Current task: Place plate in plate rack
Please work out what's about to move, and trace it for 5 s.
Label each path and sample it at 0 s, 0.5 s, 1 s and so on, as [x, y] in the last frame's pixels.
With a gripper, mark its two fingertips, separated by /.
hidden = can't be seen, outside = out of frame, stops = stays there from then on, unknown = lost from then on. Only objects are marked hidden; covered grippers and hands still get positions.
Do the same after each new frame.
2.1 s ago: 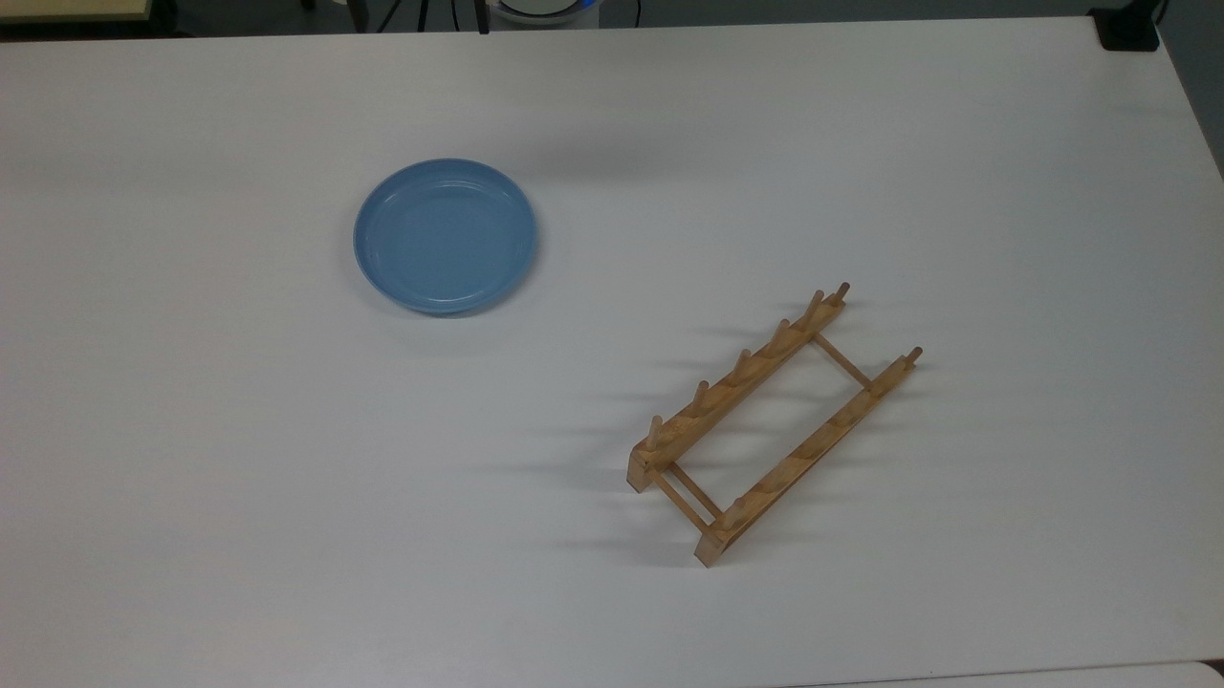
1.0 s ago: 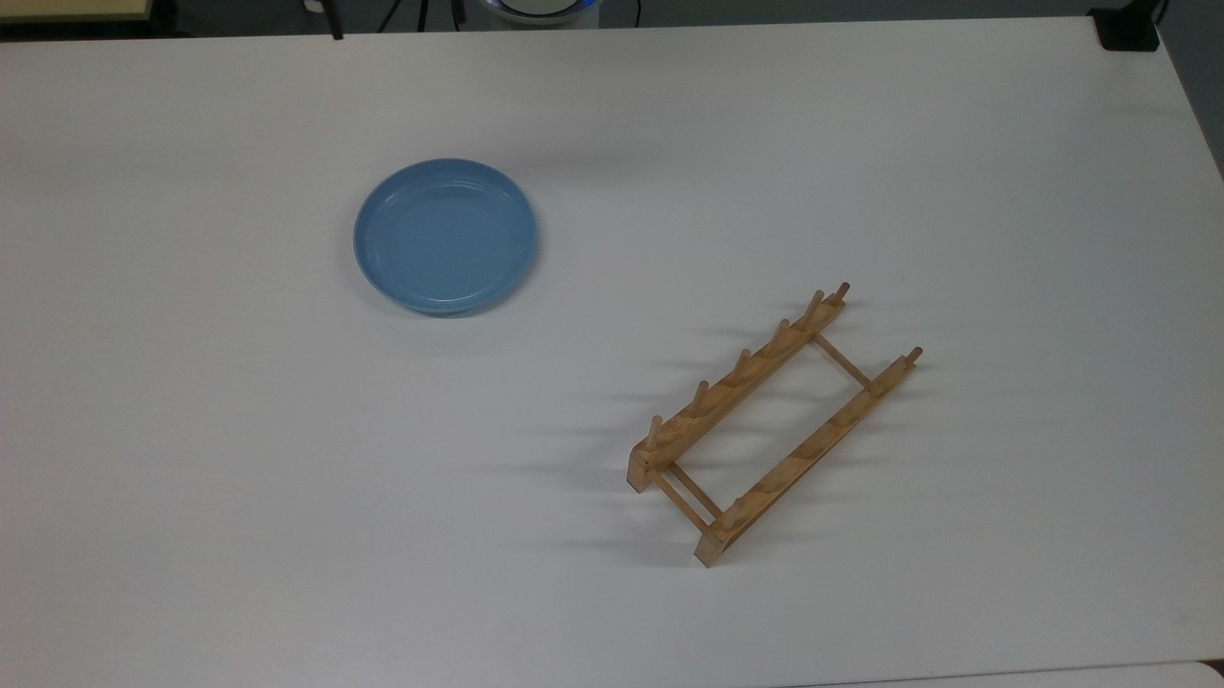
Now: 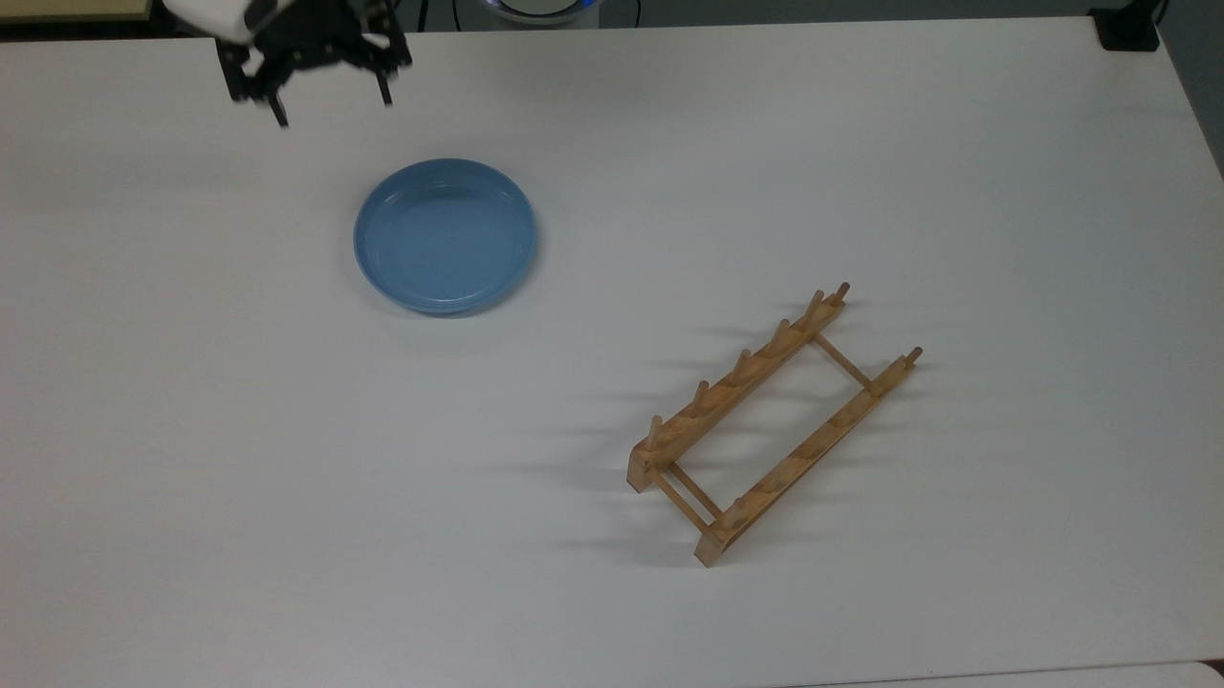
blue plate: [446, 237] [446, 237] [446, 237] [446, 237] [446, 240] [447, 256] [434, 272] [423, 277] [461, 268] [531, 276] [619, 293]
gripper: [289, 121]/[383, 103] [306, 184]/[393, 172] [322, 231]/[402, 225] [334, 248]/[404, 250] [345, 249]/[378, 253] [358, 253]/[364, 254] [347, 258]/[352, 259] [318, 250]/[324, 251] [332, 212]/[338, 214] [402, 199]/[408, 201] [502, 195]/[509, 198]

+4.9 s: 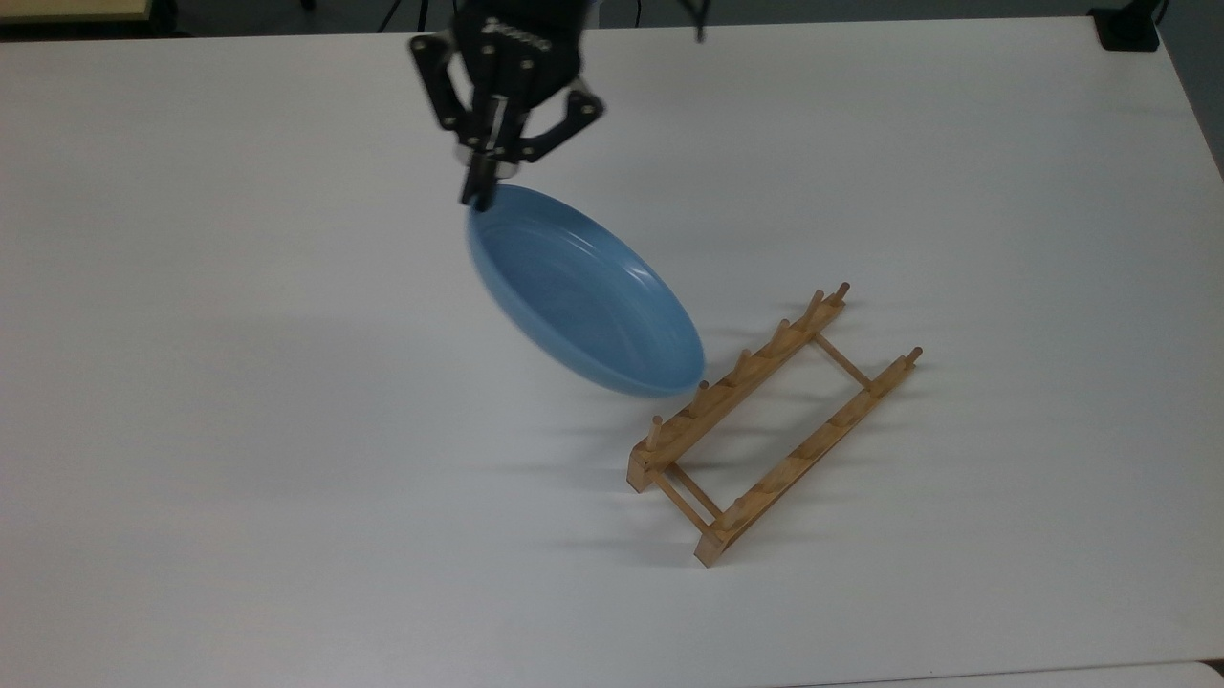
blue plate: [585, 290] [708, 300] [764, 347] [782, 356] [769, 375] [765, 382] [771, 397] stops
gripper: [467, 198]/[474, 201] [592, 193]/[599, 196] [651, 252]/[657, 255] [682, 266]/[689, 269] [677, 289]/[682, 292] [673, 298]/[679, 302] [688, 317]/[693, 320] [674, 310]/[726, 340] [667, 282]/[746, 325] [677, 195]/[786, 243] [635, 50]/[735, 99]

